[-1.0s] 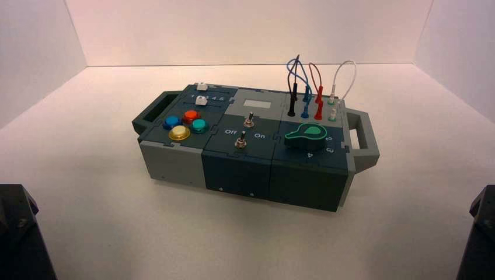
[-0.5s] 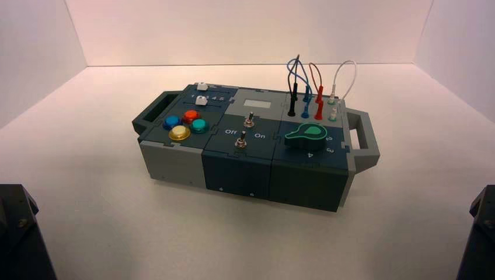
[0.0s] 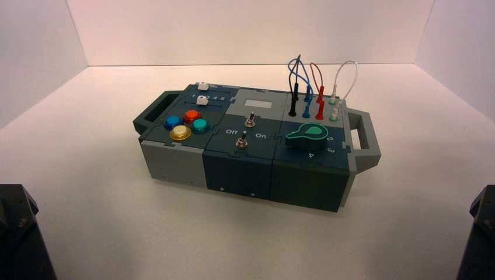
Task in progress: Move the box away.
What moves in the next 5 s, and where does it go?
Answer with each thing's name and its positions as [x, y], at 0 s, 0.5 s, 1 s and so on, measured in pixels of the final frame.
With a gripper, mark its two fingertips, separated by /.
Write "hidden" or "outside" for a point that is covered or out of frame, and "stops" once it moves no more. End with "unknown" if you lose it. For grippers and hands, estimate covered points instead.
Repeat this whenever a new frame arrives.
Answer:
control box with handles: [256, 143] [256, 143] [256, 143] [256, 143] [256, 142] [256, 138] [257, 133] [257, 125] [255, 108] [254, 99] [254, 97]
robot's left gripper: outside [115, 49]/[115, 49] [143, 84]/[143, 84] [163, 85]/[163, 85] [178, 92]/[178, 92] [171, 89]/[171, 89] [171, 104]/[171, 104] [178, 96]/[178, 96] [180, 82]/[180, 82] [185, 73]/[185, 73] [177, 32]/[177, 32]
robot's right gripper: outside [387, 34]/[387, 34] [368, 92]/[368, 92] [361, 118]/[362, 118] [356, 122]/[356, 122] [354, 120]/[355, 120] [355, 119]/[355, 119] [345, 101]/[345, 100] [331, 84]/[331, 84] [326, 72]/[326, 72] [339, 29]/[339, 29]

